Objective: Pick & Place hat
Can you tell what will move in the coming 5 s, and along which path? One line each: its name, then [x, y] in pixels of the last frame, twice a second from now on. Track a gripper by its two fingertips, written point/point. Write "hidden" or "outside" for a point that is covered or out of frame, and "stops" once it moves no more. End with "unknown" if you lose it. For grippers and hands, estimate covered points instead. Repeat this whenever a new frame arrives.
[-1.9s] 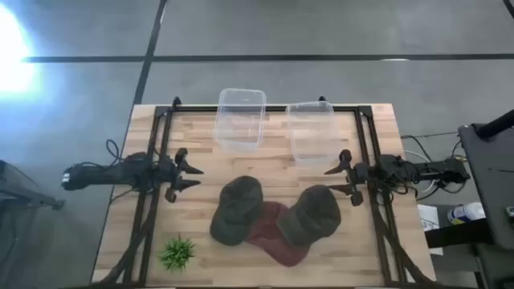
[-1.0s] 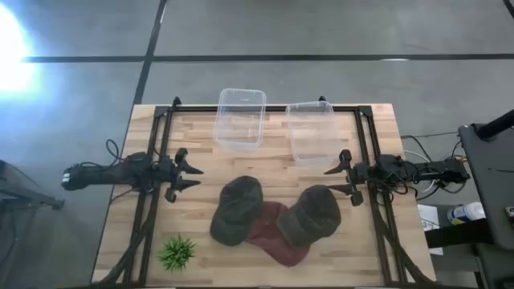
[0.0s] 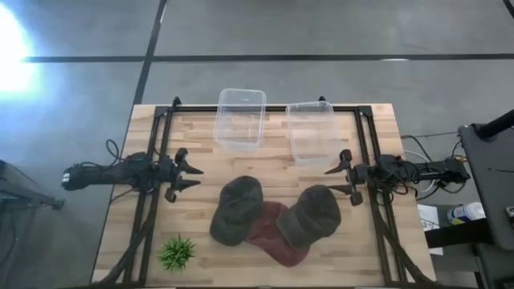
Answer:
robot's left gripper: [202, 174]/[200, 182] [202, 174]/[200, 182] [202, 174]/[200, 182] [202, 174]/[200, 182] [202, 174]/[199, 181] [198, 159]/[194, 158] [191, 148]/[185, 148] [204, 188]/[203, 189] [210, 201]/[210, 203] [221, 210]/[221, 213] [227, 219]/[227, 223]
robot's right gripper: [327, 186]/[324, 174] [333, 180]/[328, 171] [342, 160]/[334, 157] [351, 155]/[341, 151] [309, 191]/[308, 188] [303, 213]/[310, 211] [277, 222]/[284, 219] [250, 224]/[258, 220] [247, 223]/[255, 221] [251, 225]/[259, 222] [244, 224]/[251, 219]

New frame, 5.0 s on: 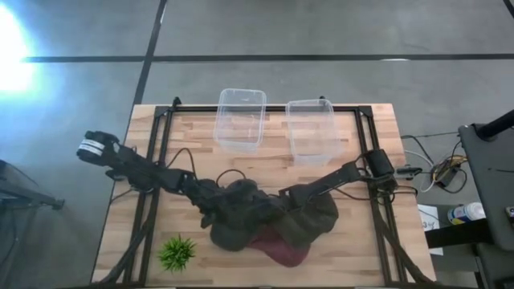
dark gray cap: [236, 214] [241, 211] [246, 207] [246, 193] [269, 143] [305, 111] [316, 114] [312, 124] [312, 125] stops
robot's left gripper: [227, 219]/[227, 223] [229, 217]/[228, 221] [233, 213]/[232, 217] [230, 212]/[229, 216] [208, 186]/[205, 190] [216, 185]/[214, 188] [221, 175]/[221, 178] [227, 174]/[227, 177] [239, 180]/[240, 184] [260, 206]/[258, 212] [283, 219]/[281, 224]
robot's right gripper: [244, 224]/[251, 219] [241, 222]/[246, 217] [240, 213]/[243, 210] [242, 214]/[242, 214] [249, 145]/[249, 145] [307, 119]/[307, 119] [308, 128]/[308, 128] [302, 139]/[309, 135] [312, 190]/[320, 184] [312, 212]/[321, 210] [313, 213]/[322, 209]

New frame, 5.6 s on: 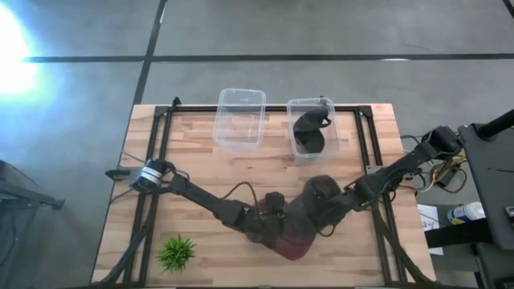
dark olive cap: [312, 206] [311, 182] [310, 158] [308, 135] [306, 118] [308, 122] stops
robot's left gripper: [291, 214]/[290, 219] [297, 210]/[297, 213] [289, 190]/[289, 190] [271, 127]/[271, 127] [288, 122]/[288, 122] [289, 123]/[289, 123] [297, 127]/[299, 126] [280, 129]/[286, 131] [269, 181]/[270, 190] [259, 203]/[259, 211] [250, 217]/[250, 224]
robot's right gripper: [308, 222]/[315, 218] [305, 225]/[311, 221] [313, 203]/[317, 198] [335, 161]/[338, 153] [341, 149]/[348, 144] [340, 146]/[349, 143] [338, 150]/[347, 147] [337, 158]/[345, 154] [317, 216]/[322, 211] [315, 261]/[321, 259] [291, 242]/[297, 242]

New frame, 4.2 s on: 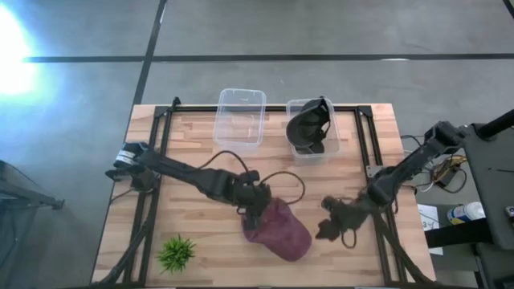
maroon cap: [276, 229] [274, 227] [271, 219] [266, 188] [254, 126] [242, 120] [243, 124] stops
robot's left gripper: [265, 198]/[266, 206] [254, 209]/[254, 216] [252, 221]/[252, 228] [257, 191]/[259, 200] [207, 141]/[213, 150] [204, 156]/[207, 165] [191, 156]/[191, 165] [202, 161]/[201, 168] [209, 176]/[208, 183] [209, 175]/[209, 181] [202, 156]/[202, 163]
robot's right gripper: [316, 239]/[322, 235] [303, 261]/[309, 259] [284, 231]/[288, 231] [278, 196]/[278, 196] [267, 124]/[268, 124] [244, 114]/[247, 113] [239, 127]/[243, 120] [283, 140]/[289, 130] [296, 162]/[301, 153] [300, 170]/[305, 161] [307, 175]/[311, 166]

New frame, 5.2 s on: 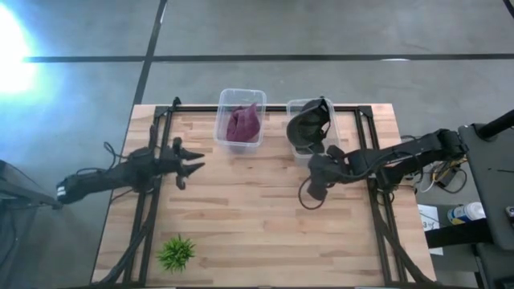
robot's right gripper: [310, 176]/[314, 168] [311, 177]/[316, 168] [311, 177]/[315, 168] [315, 174]/[313, 161] [333, 170]/[331, 158] [329, 173]/[328, 162] stops

